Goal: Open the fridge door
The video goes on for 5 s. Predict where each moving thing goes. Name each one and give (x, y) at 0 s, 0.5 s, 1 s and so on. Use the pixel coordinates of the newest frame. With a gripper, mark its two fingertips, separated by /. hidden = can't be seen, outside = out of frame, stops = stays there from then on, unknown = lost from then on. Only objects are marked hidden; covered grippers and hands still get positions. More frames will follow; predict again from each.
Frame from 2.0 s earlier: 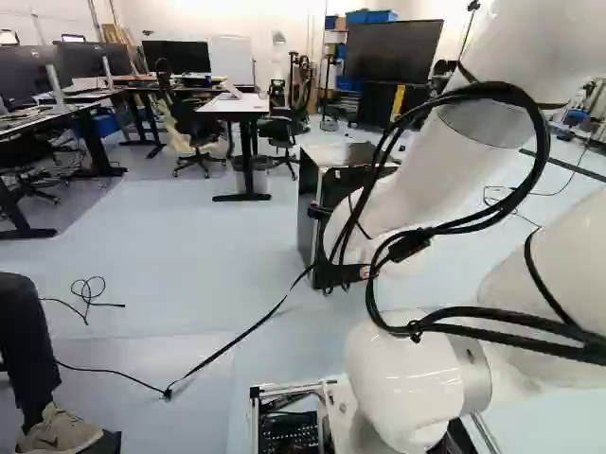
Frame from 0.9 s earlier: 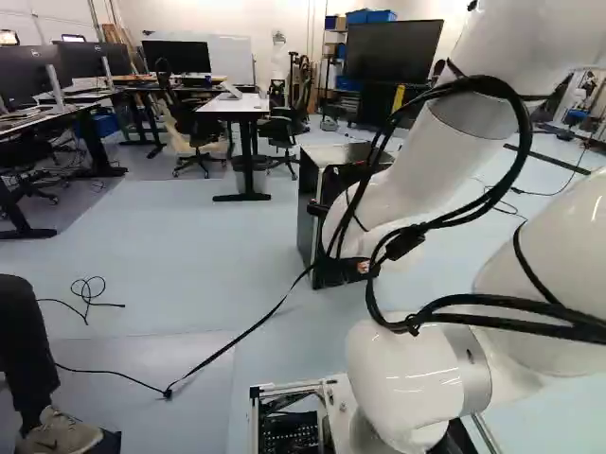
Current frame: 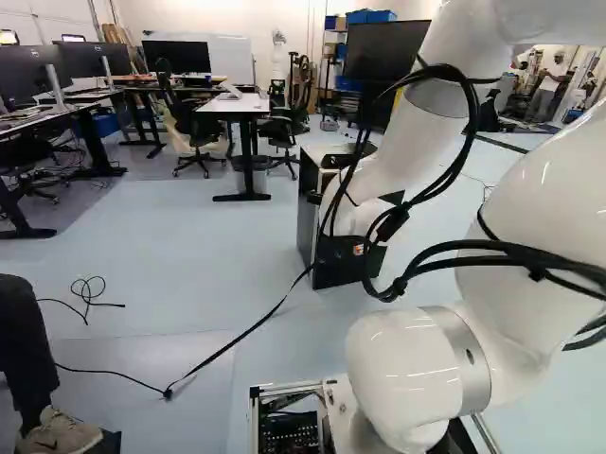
robot's right gripper: (313, 196)/(351, 195) (313, 191)/(351, 191) (308, 189)/(345, 188) (300, 186)/(336, 186) (297, 183)/(332, 186) (295, 182)/(330, 188) (297, 189)/(331, 198) (306, 195)/(337, 207) (316, 195)/(344, 211) stops

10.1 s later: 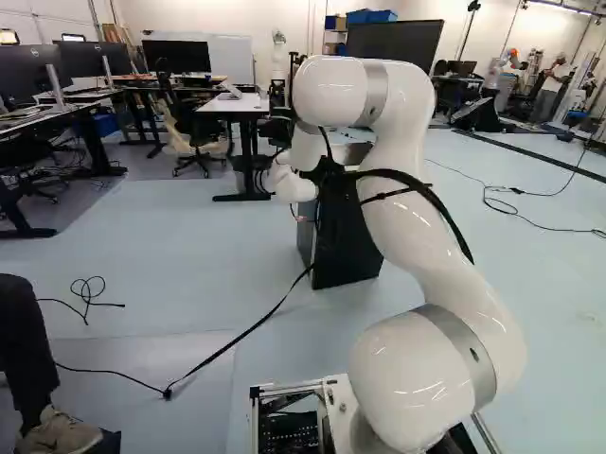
black mini fridge door: (357, 226) (362, 231) (370, 237) (378, 242) (387, 245) (392, 248) (394, 249) (394, 249) (394, 249) (398, 250) (403, 251)
black strap: (246, 333) (247, 333) (249, 332) (254, 333) (260, 336) (264, 339) (265, 340) (265, 340) (265, 340) (269, 348) (275, 358)
robot's right gripper: (320, 187)/(346, 199) (338, 195)/(363, 211) (350, 203)/(376, 221) (369, 219)/(393, 241) (388, 238)/(409, 266) (392, 239)/(413, 267) (400, 234)/(423, 261) (402, 225)/(426, 252) (397, 218)/(420, 243) (409, 214)/(427, 240) (426, 213)/(440, 241)

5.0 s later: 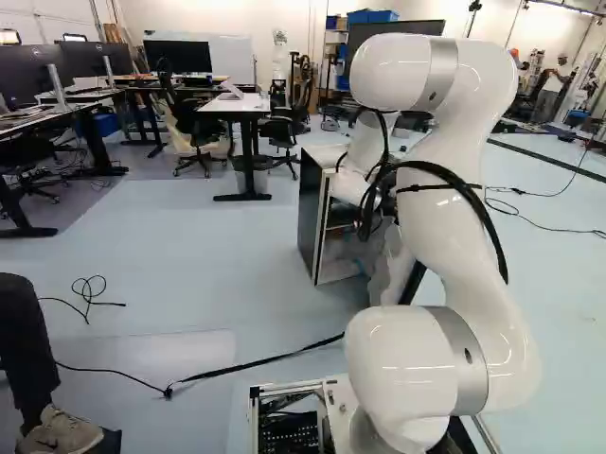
black mini fridge door: (403, 251) (411, 252) (417, 253) stops
black strap: (275, 358) (284, 358) (292, 359) stops
robot's right gripper: (426, 213)/(440, 241) (443, 214)/(454, 242) (456, 214)/(465, 243) (450, 215)/(462, 243) (434, 210)/(454, 237) (414, 206)/(442, 228) (399, 204)/(431, 224) (397, 203)/(430, 222) (393, 199)/(426, 218) (384, 194)/(419, 211) (370, 188)/(408, 203)

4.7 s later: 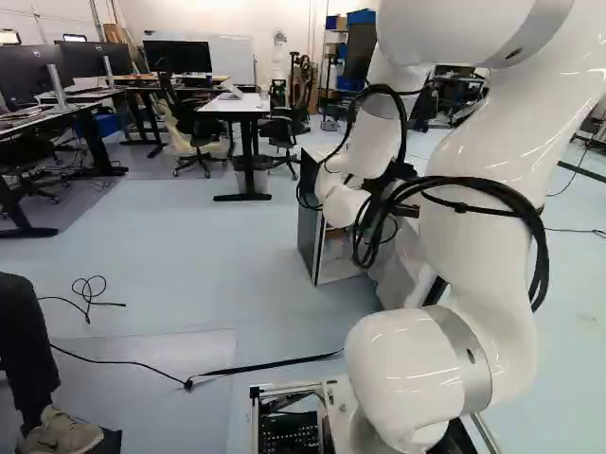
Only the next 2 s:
robot's right gripper: (379, 191)/(415, 207) (362, 187)/(401, 200) (344, 188)/(384, 197) (329, 194)/(370, 198) (319, 201)/(360, 202)

